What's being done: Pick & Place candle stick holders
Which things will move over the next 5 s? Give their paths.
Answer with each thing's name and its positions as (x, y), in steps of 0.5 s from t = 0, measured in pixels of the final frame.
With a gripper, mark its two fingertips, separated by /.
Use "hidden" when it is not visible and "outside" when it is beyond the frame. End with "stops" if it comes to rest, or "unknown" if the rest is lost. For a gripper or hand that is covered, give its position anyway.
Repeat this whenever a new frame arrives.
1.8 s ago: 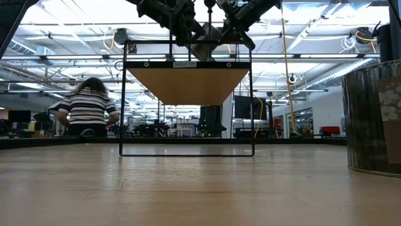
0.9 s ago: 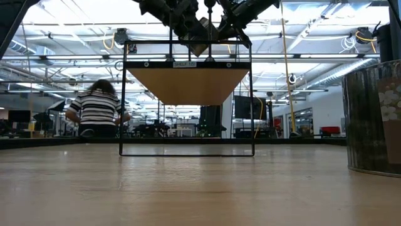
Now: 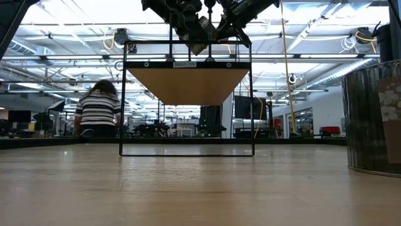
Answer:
small metal candle tin: (201, 36) (201, 36) (191, 45) (181, 53) (173, 58) (174, 60) (173, 61) (173, 64) (172, 65) hidden hidden
robot's left gripper: (205, 47)/(207, 42) (205, 48)/(207, 42) (190, 57)/(195, 52) (187, 73)/(192, 64) (189, 87)/(193, 77) (190, 89)/(195, 80) (190, 92)/(195, 83) (189, 95)/(195, 84) (185, 100)/(190, 89) (176, 96)/(181, 86) (174, 96)/(180, 87)
robot's right gripper: (211, 37)/(211, 37) (212, 37)/(212, 37) (210, 33)/(212, 37) (224, 30)/(226, 33) stops

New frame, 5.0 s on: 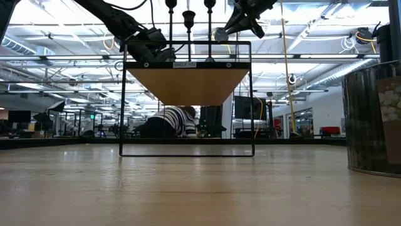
robot's left gripper: (174, 96)/(180, 87) (174, 96)/(180, 87) (172, 97)/(180, 88) (172, 97)/(179, 89) (173, 96)/(181, 87) (175, 96)/(182, 87) (175, 96)/(182, 87) (175, 96)/(182, 87) (176, 94)/(184, 85) (171, 92)/(178, 84) (163, 81)/(170, 71)

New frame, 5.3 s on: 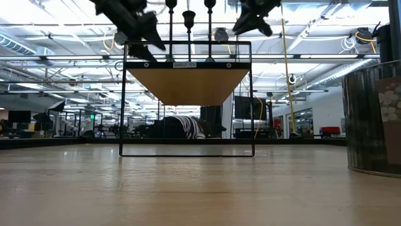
metal tin with floral label: (387, 118) (387, 118) (387, 118) (387, 118) (387, 118) (387, 118) (387, 118) (387, 118) (387, 118) (389, 119) (392, 109)
robot's left gripper: (158, 64)/(165, 51) (150, 45)/(150, 25) (132, 47)/(132, 26) (130, 55)/(129, 33) stops
robot's right gripper: (234, 31)/(236, 33) (272, 3)/(273, 7) (302, 6)/(303, 11) (324, 13)/(325, 19) (361, 15)/(361, 23) (378, 46)/(379, 47) (370, 47)/(372, 51) (369, 41)/(378, 63) (386, 69)/(391, 86) (389, 93)/(392, 106) (386, 94)/(386, 96)

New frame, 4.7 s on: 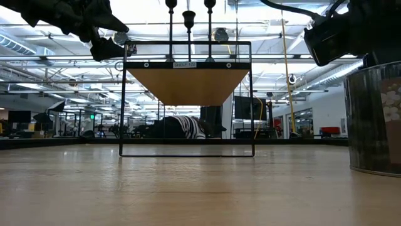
metal tin with floral label: (390, 119) (393, 103) (370, 67) (318, 53) (271, 52) (239, 57) (225, 63) hidden hidden hidden hidden
robot's left gripper: (132, 54)/(127, 30) (132, 54)/(127, 31) (132, 54)/(127, 31) (134, 50)/(128, 28) (127, 44)/(121, 23) (121, 52)/(116, 32) stops
robot's right gripper: (386, 93)/(388, 104) (388, 98)/(388, 98) (361, 64)/(361, 64) (316, 34)/(316, 34) (277, 48)/(277, 48) (245, 57)/(245, 57) (229, 63)/(229, 63) (225, 66)/(225, 66) (222, 73)/(222, 73) (221, 74)/(221, 74) (220, 76)/(220, 76)

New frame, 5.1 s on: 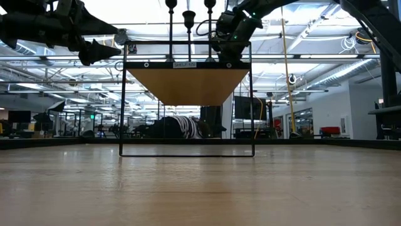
robot's right gripper: (220, 78)/(220, 78) (217, 78)/(217, 78) (217, 77)/(217, 77) (211, 74)/(211, 74) (211, 73)/(211, 73) (209, 71)/(211, 72) (217, 58)/(219, 59) (225, 80)/(225, 80) (218, 76)/(218, 76) (221, 75)/(221, 75) (217, 63)/(217, 63)

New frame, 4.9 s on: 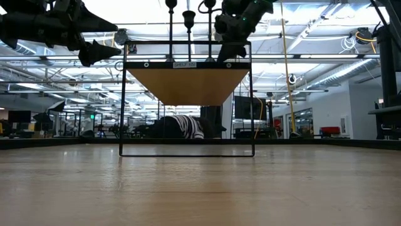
robot's right gripper: (220, 62)/(220, 62) (207, 67)/(207, 67) (202, 69)/(202, 69) (204, 72)/(204, 72) (205, 72)/(205, 72) (222, 64)/(222, 64) (301, 33)/(301, 33) outside outside outside outside

